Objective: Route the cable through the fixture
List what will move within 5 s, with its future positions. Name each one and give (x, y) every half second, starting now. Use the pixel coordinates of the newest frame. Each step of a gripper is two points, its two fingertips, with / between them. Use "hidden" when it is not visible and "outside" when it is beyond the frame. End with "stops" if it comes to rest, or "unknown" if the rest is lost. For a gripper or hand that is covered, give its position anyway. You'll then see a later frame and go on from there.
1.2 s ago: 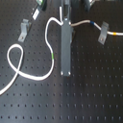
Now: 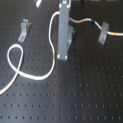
white cable with colored bands: (54, 54) (55, 54) (55, 55) (56, 55) (58, 57) (57, 56) (56, 55) (55, 55) (54, 54) (53, 53) (54, 54)
robot gripper: (66, 20)/(66, 18) (69, 24)/(70, 22) (71, 26)/(72, 24) (72, 27)/(73, 25) (76, 32)/(78, 30) (75, 30)/(76, 29) (72, 29)/(74, 28) (71, 30)/(73, 29) (68, 30)/(70, 28) (64, 25)/(66, 24) (68, 27)/(70, 25)

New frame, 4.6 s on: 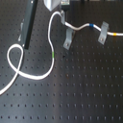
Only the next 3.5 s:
white cable with colored bands: (53, 53) (54, 54) (54, 53) (54, 53) (54, 52) (53, 51) (53, 51) (52, 50)
robot gripper: (63, 24)/(65, 23) (68, 27)/(70, 25) (69, 27)/(70, 26) (69, 28)/(71, 26) (67, 27)/(69, 26) (66, 27)/(68, 25) (66, 27)/(69, 26) (64, 26)/(66, 25)

